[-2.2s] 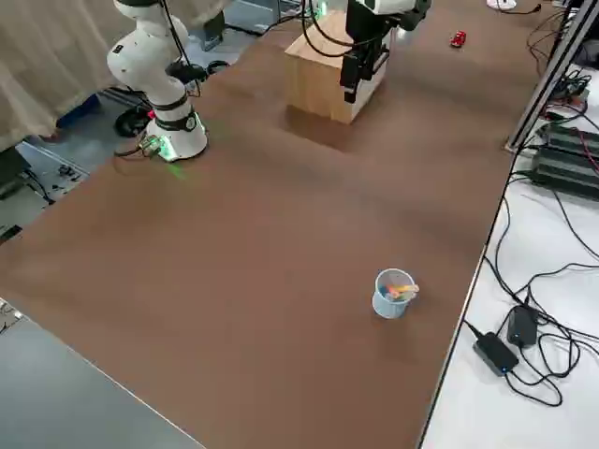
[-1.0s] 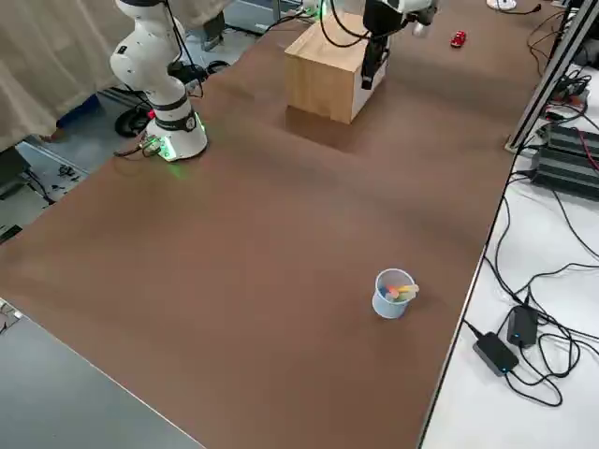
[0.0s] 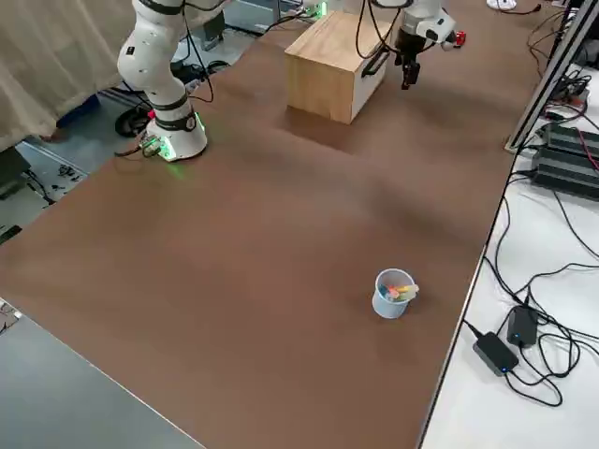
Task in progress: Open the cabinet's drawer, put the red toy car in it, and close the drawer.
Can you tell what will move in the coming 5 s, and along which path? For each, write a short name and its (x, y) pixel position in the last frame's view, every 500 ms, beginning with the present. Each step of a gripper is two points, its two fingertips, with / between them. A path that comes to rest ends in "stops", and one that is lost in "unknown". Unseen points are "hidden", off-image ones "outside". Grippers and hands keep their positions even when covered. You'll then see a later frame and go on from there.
robot's left gripper: outside outside (393, 12)/(393, 12) (391, 22)/(391, 22) stops
robot's right gripper: (405, 87)/(398, 65) (406, 86)/(393, 65) (407, 84)/(390, 65) (401, 69)/(382, 53) (396, 72)/(376, 56) (394, 75)/(374, 60) (396, 78)/(377, 64) (396, 81)/(377, 68) (392, 78)/(378, 68) (391, 76)/(381, 69) (394, 76)/(386, 70)

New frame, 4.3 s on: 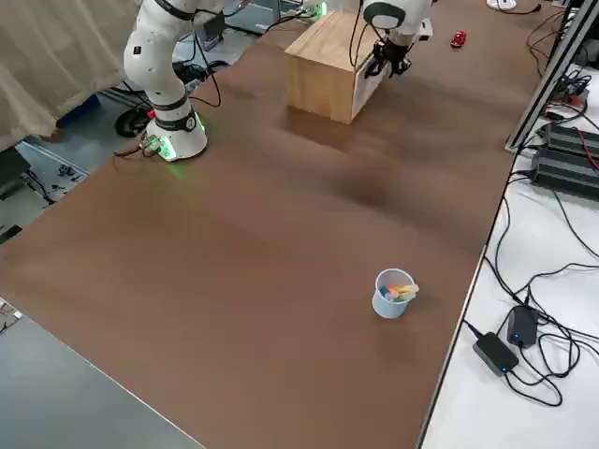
wooden drawer with white front and black handle: (356, 58) (359, 59) (363, 61) (365, 61) (368, 62) (371, 64) (377, 66) (383, 68) stops
robot's left gripper: (390, 25)/(390, 25) (390, 25)/(390, 25) (390, 25)/(390, 25) (390, 25)/(390, 25) (390, 25)/(390, 25) (390, 25)/(390, 25) (390, 25)/(390, 25) (390, 25)/(390, 25) (391, 25)/(391, 25) (426, 1)/outside outside
robot's right gripper: (391, 76)/(380, 69) (392, 75)/(383, 69) (397, 75)/(389, 69) (400, 76)/(392, 70) (403, 77)/(394, 70) (405, 78)/(397, 70) (441, 79)/(432, 71) (448, 81)/(438, 70) (463, 90)/(455, 69) (447, 97)/(449, 70) (398, 115)/(408, 88)

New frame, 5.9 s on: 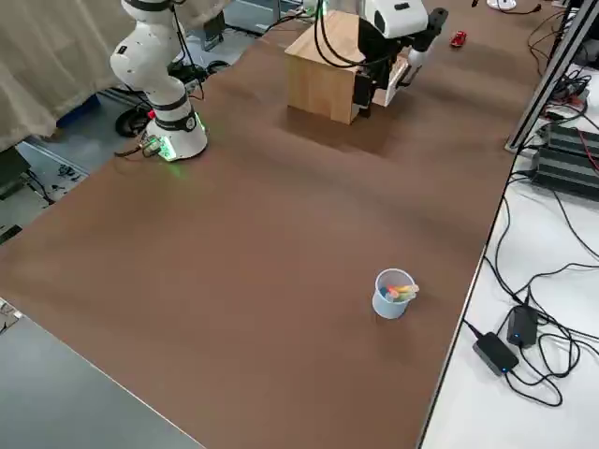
red toy car: (459, 39) (459, 39) (459, 39) (459, 39) (459, 39) (462, 28) (465, 16) (454, 13) (423, 22) (397, 31) (393, 43)
robot's left gripper: (476, 2)/outside (473, 17)/(455, 12) (471, 26)/(453, 20) (468, 34)/(450, 27) (469, 34)/(452, 29) (467, 35)/(459, 32) (481, 16)/(472, 15) (467, 9)/(457, 7) (440, 13)/(429, 11) (413, 30)/(403, 28) (407, 44)/(397, 40)
robot's right gripper: (366, 114)/(382, 88) (358, 101)/(373, 77) (364, 78)/(374, 56) (366, 77)/(378, 53) (381, 81)/(395, 60) (387, 82)/(403, 60) (400, 84)/(416, 61) (408, 90)/(424, 67) (408, 93)/(420, 75) (407, 94)/(418, 77) (408, 96)/(417, 82)

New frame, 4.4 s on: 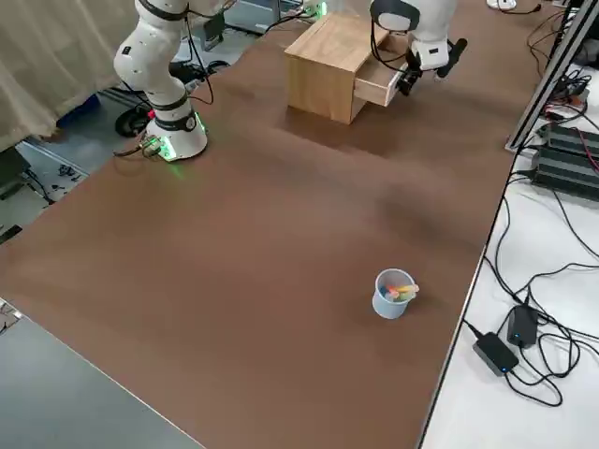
wooden drawer with white front and black handle: (386, 69) (386, 69) (386, 69) (386, 69) (386, 69) (386, 69) (386, 69) (386, 69) (382, 68) (377, 66) (371, 63)
red toy car: (398, 29) (394, 41) (390, 52) (387, 61) (386, 65) (385, 68) (385, 68) (385, 68) (382, 67) (378, 66) (373, 65)
robot's left gripper: (417, 26)/(406, 23) (409, 42)/(398, 38) (397, 53)/(387, 49) (396, 61)/(386, 57) (398, 62)/(385, 56) (402, 48)/(384, 40) (429, 12)/(411, 4) outside outside outside outside
robot's right gripper: (406, 93)/(418, 76) (407, 96)/(418, 81) (409, 95)/(415, 86) (412, 89)/(412, 89) (412, 89)/(412, 89) (411, 89)/(411, 89) (407, 83)/(407, 83) (402, 80)/(402, 79) (399, 80)/(399, 80) (395, 78)/(396, 78) (385, 75)/(386, 74)

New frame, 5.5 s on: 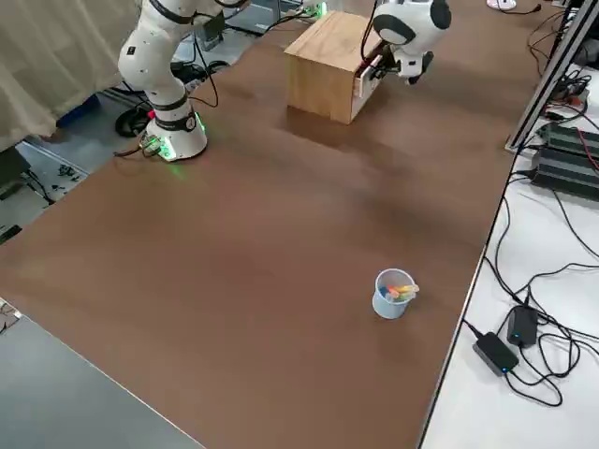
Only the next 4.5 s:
robot's right gripper: (374, 71)/(374, 71) (364, 68)/(365, 68) (373, 68)/(376, 64) (399, 85)/(409, 66) (403, 110)/(417, 85) (385, 113)/(403, 92) (366, 89)/(388, 66) (338, 81)/(360, 57) (336, 66)/(357, 42) (335, 67)/(356, 43)

